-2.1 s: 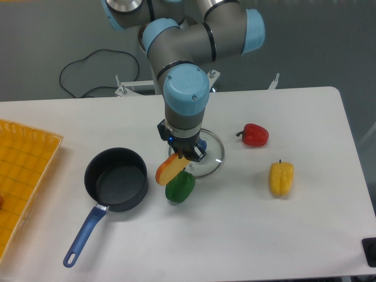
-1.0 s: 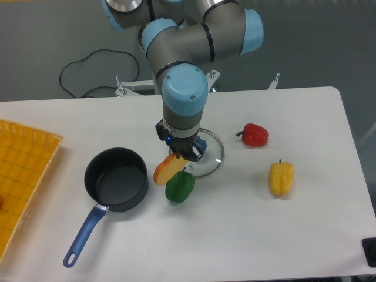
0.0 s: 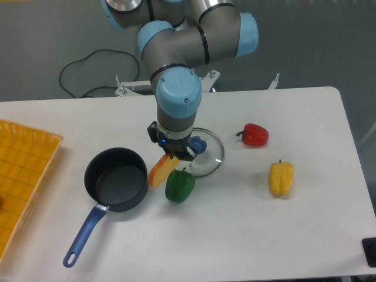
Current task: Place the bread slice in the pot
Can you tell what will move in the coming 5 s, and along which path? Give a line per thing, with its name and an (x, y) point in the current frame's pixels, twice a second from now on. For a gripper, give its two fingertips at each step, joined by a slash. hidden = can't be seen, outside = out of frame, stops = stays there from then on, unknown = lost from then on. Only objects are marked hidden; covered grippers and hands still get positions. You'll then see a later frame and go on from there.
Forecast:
bread slice: (164, 168) (153, 174) (141, 180) (135, 185) (135, 189) (136, 192) (138, 193) (139, 194) (139, 195) (138, 194) (135, 191)
gripper: (172, 158)/(168, 155) (164, 159)/(160, 157) (146, 166)/(141, 164) (137, 175)/(132, 173) (140, 177)/(135, 174) (143, 180)/(138, 178) (146, 179)/(141, 177) (146, 182)/(142, 180) (146, 183)/(141, 181) (144, 183)/(140, 181) (140, 183)/(135, 180)

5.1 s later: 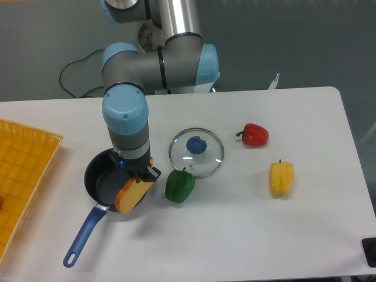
bread slice: (134, 190) (131, 188) (128, 185) (124, 184) (123, 185) (124, 184) (126, 181) stops
gripper: (140, 182)/(135, 180) (134, 179)/(130, 176) (126, 176)/(121, 173) (121, 175)/(117, 172) (122, 177)/(116, 173) (121, 176)/(116, 172) (124, 171)/(119, 167) (124, 174)/(114, 167) (131, 179)/(106, 161) (131, 176)/(106, 159) (133, 181)/(109, 162)

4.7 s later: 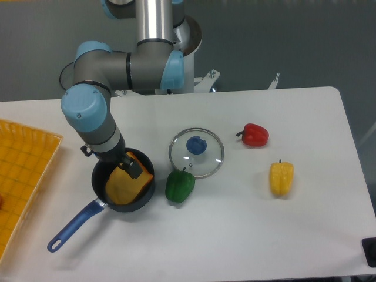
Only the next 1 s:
gripper: (134, 176)/(108, 159) (137, 182)/(117, 160) (159, 180)/(141, 156)

